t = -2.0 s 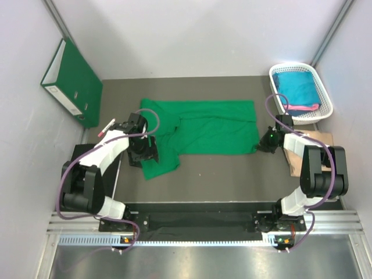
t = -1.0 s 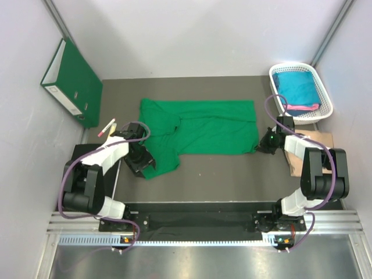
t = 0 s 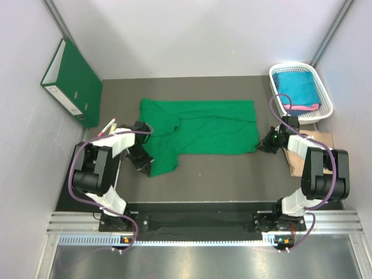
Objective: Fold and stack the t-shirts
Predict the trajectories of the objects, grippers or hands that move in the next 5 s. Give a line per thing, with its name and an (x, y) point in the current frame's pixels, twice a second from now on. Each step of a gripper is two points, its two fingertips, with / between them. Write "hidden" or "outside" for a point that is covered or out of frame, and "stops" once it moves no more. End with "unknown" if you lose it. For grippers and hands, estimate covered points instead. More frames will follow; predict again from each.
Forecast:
green t-shirt: (194, 131) (194, 126) (194, 122) (195, 120) stops
robot's left gripper: (149, 175)/(149, 175) (146, 146)/(146, 146) (142, 124)/(142, 124) (145, 115)/(145, 115) (147, 107)/(147, 107) (150, 104)/(150, 104) (142, 110)/(154, 98) (163, 122)/(163, 122) (163, 123)/(163, 123) (164, 110)/(164, 110) (144, 114)/(144, 114)
robot's right gripper: (257, 147)/(257, 147) (258, 134)/(258, 134) (257, 127)/(257, 127) (256, 119)/(256, 119) (254, 116)/(254, 116) (250, 110)/(259, 120) (251, 112)/(263, 124) (254, 109)/(267, 119) (254, 109)/(267, 119) (254, 111)/(267, 121) (251, 109)/(266, 117)

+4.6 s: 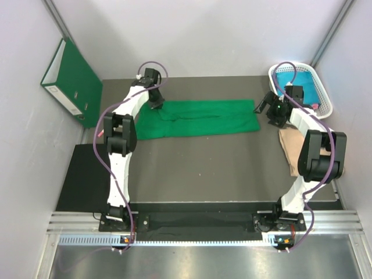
green t-shirt: (196, 118) (196, 119) (196, 121) (196, 123) (201, 135) (203, 140) (205, 140) (205, 137) (203, 135) stops
robot's left gripper: (160, 108)/(160, 108) (143, 120)/(143, 120) (143, 130)/(143, 130) (136, 133)/(151, 125) (141, 140)/(155, 131) (150, 141)/(150, 141) (152, 131)/(152, 131) (154, 121)/(154, 121) (165, 104)/(165, 104) (153, 147)/(165, 134) (189, 181)/(203, 172)
robot's right gripper: (254, 112)/(269, 122) (246, 105)/(260, 113) (249, 109)/(254, 112) (251, 124)/(251, 124) (253, 154)/(253, 154) (250, 152)/(267, 161) (246, 140)/(262, 146) (248, 149)/(257, 152) (243, 168)/(252, 170) (238, 148)/(255, 152) (236, 140)/(253, 145)

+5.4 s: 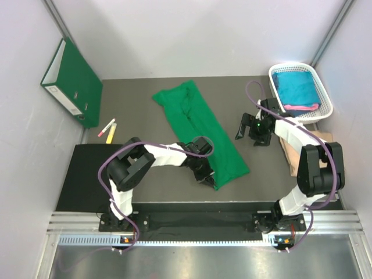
green t-shirt: (203, 134) (194, 140) (186, 144) (184, 145) (184, 145) (184, 145) (184, 145) (184, 145) (187, 135) (186, 128) (185, 125)
robot's left gripper: (216, 187)/(216, 187) (186, 199)/(186, 199) (164, 193)/(164, 193) (154, 196)/(171, 186) (151, 203)/(165, 195) (152, 195)/(166, 188) (162, 192)/(164, 191) (164, 194)/(164, 194) (172, 174)/(172, 174) (175, 147)/(175, 147) (170, 134)/(170, 133)
robot's right gripper: (237, 138)/(254, 144) (235, 150)/(252, 156) (222, 171)/(239, 173) (215, 182)/(229, 183) (198, 196)/(211, 198) (195, 196)/(196, 196) (198, 196)/(198, 196) (200, 194)/(200, 194) (204, 170)/(205, 170) (200, 143)/(200, 143) (199, 126)/(201, 126)

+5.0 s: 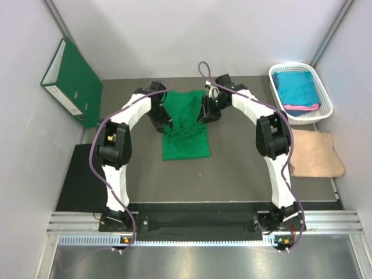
green t-shirt: (185, 125) (185, 125) (185, 125) (185, 125) (185, 125) (185, 127) (186, 121) (187, 118) (189, 116) stops
robot's left gripper: (166, 134)/(172, 131) (152, 145)/(168, 136) (152, 161)/(166, 151) (168, 158)/(168, 158) (165, 160)/(165, 160) (162, 156)/(162, 156) (166, 128)/(166, 128) (165, 106)/(165, 106) (164, 108)/(175, 99) (167, 118)/(174, 112) (168, 125)/(173, 121)
robot's right gripper: (197, 122)/(203, 123) (207, 121)/(223, 123) (207, 153)/(219, 158) (204, 157)/(206, 158) (206, 158)/(206, 158) (210, 155)/(210, 155) (206, 122)/(206, 122) (203, 111)/(203, 111) (202, 102)/(203, 102) stops

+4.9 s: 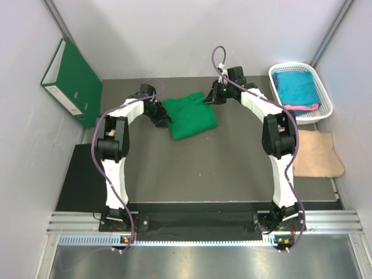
green t-shirt: (189, 116) (189, 116) (189, 116) (189, 116) (189, 116) (189, 114) (185, 109) (185, 110) stops
robot's left gripper: (168, 126)/(173, 122) (169, 122)/(174, 118) (168, 116)/(172, 112) (168, 121)/(172, 117) (171, 122)/(171, 122) (168, 108)/(168, 108) (158, 97)/(158, 97) (159, 101)/(165, 95) (146, 106)/(157, 94) (146, 114)/(157, 102) (145, 115)/(157, 103)
robot's right gripper: (204, 103)/(204, 103) (204, 104)/(204, 104) (204, 104)/(204, 104) (204, 104)/(204, 104) (204, 105)/(204, 105) (204, 104)/(204, 104) (200, 93)/(200, 94) (196, 96)/(202, 99) (203, 94)/(214, 99) (199, 105)/(210, 110) (202, 118)/(202, 118)

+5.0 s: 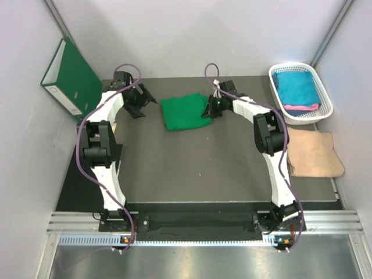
green t-shirt: (186, 112) (200, 129) (212, 147) stops
folded beige t-shirt: (311, 153) (311, 153) (311, 153) (311, 153) (311, 153) (307, 152) (282, 143) (267, 142) stops
robot's left gripper: (145, 115)/(157, 103) (148, 120)/(160, 108) (156, 122)/(169, 111) (156, 121)/(170, 111) (160, 119)/(173, 110) (161, 118)/(174, 109) (161, 119)/(174, 110) (162, 131)/(175, 122) (182, 148)/(196, 143) (187, 147)/(199, 142) (194, 141)/(194, 141)
robot's right gripper: (202, 118)/(202, 118) (219, 144)/(219, 144) (229, 151)/(239, 152) (260, 137)/(281, 135) (280, 160)/(294, 154) (293, 159)/(293, 159) (256, 143)/(256, 143) (238, 147)/(252, 140) (231, 133)/(248, 128) (221, 143)/(238, 142) (216, 138)/(232, 139)

